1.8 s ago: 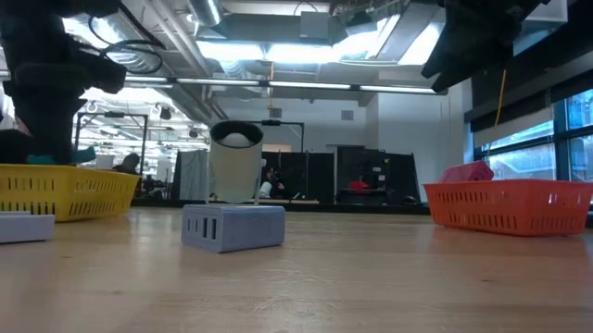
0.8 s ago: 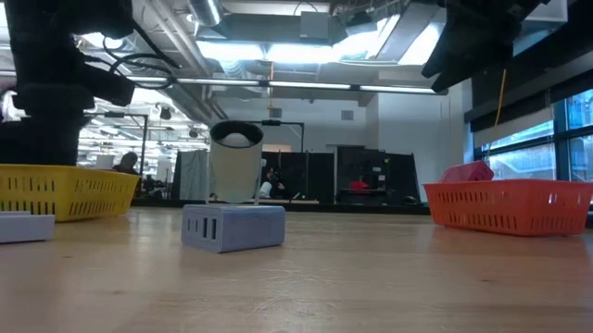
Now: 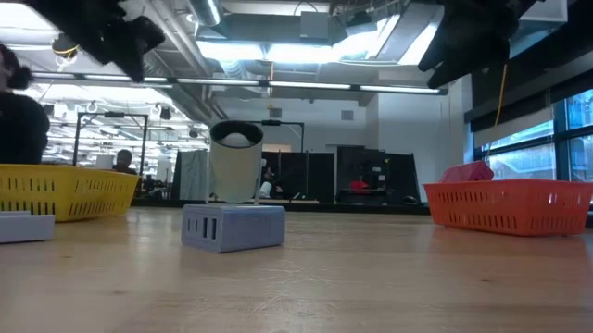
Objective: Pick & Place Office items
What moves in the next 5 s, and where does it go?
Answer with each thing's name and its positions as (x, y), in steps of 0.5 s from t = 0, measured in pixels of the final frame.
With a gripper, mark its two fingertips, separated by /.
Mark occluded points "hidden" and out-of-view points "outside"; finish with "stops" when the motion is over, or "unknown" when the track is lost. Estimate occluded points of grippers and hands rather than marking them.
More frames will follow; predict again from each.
flat white device: (24, 228) (24, 228) (24, 228) (24, 228) (69, 181) (143, 102) (188, 17) (158, 61) (111, 113) (79, 145) hidden
robot's left gripper: (141, 81)/(112, 65) (90, 159)/(19, 151) (76, 198)/outside (64, 225)/outside (47, 238)/outside (105, 185)/(66, 189) (199, 21)/(193, 13) (166, 69)/(167, 57) (117, 117)/(122, 110) (83, 150)/(87, 147) (70, 169)/(73, 170)
robot's right gripper: (422, 71)/(430, 87) (419, 63)/(427, 84) (421, 63)/(429, 84) (422, 62)/(429, 84) (428, 56)/(433, 79) (429, 56)/(434, 79) (430, 56)/(433, 79) (433, 55)/(436, 80) (430, 51)/(433, 77) (431, 51)/(433, 77) (431, 62)/(432, 86)

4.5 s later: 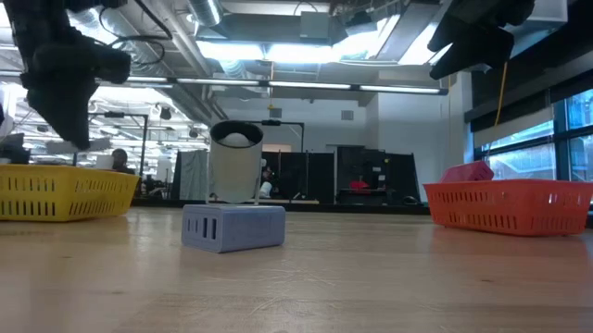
grey USB charger: (233, 228) (233, 228) (233, 228) (233, 228) (233, 228) (233, 228) (233, 228) (239, 228) (246, 228) (244, 203) (255, 125)
robot's left gripper: (83, 150)/(87, 147) (70, 169)/(73, 170) (73, 172)/(74, 176) (97, 146)/(100, 145) (209, 15)/outside (190, 7)/outside (189, 4)/outside (188, 11)/outside stops
robot's right gripper: (431, 51)/(433, 77) (431, 62)/(432, 86) (425, 68)/(428, 89) (407, 64)/(410, 75) (330, 30)/(334, 57) (277, 46)/(262, 75) (283, 161)/(262, 181) (255, 173)/(231, 189) (251, 236)/(226, 235) (246, 233)/(230, 233) (240, 125)/(234, 139)

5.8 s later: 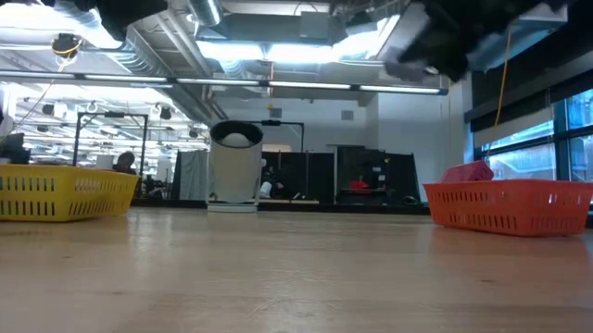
grey USB charger: (409, 65) (443, 102) (481, 143) (490, 159) (492, 169) hidden hidden hidden hidden hidden hidden
robot's left gripper: (167, 4)/outside (172, 17)/outside (173, 40)/(164, 20) (173, 40)/(162, 20) (172, 41)/(162, 21) (171, 40)/(157, 18) (171, 44)/(157, 23) (171, 43)/(158, 21) (169, 12)/outside (153, 10)/outside (154, 41)/(142, 23)
robot's right gripper: (395, 59)/(398, 74) (433, 99)/(437, 112) (468, 139)/(478, 148) (466, 171)/(479, 183) (465, 169)/(480, 187) (463, 169)/(479, 186) (460, 156)/(476, 173) (458, 155)/(475, 172) (438, 70)/(449, 89) (472, 2)/(464, 31) (480, 29)/(459, 56)

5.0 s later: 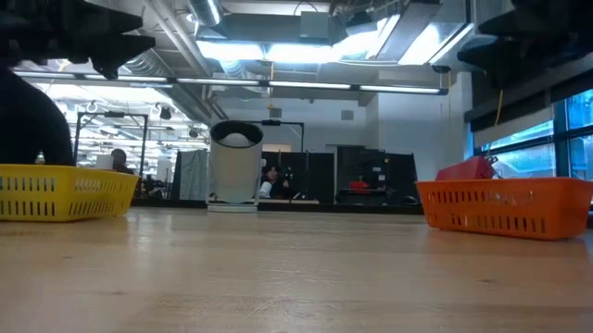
robot's left gripper: (154, 41)/(142, 23) (154, 53)/(141, 37) (161, 75)/(152, 63) (163, 84)/(154, 72) (164, 89)/(162, 77) (164, 87)/(164, 74) (165, 96)/(165, 86) (166, 99)/(166, 93) stops
robot's right gripper: (480, 29)/(459, 56) (507, 33)/(470, 58) (505, 44)/(472, 65) (509, 62)/(474, 80) (499, 79)/(469, 93) (500, 73)/(469, 84) (505, 42)/(472, 56) (527, 33)/(485, 45) (526, 36)/(484, 48) (526, 40)/(484, 53) unknown

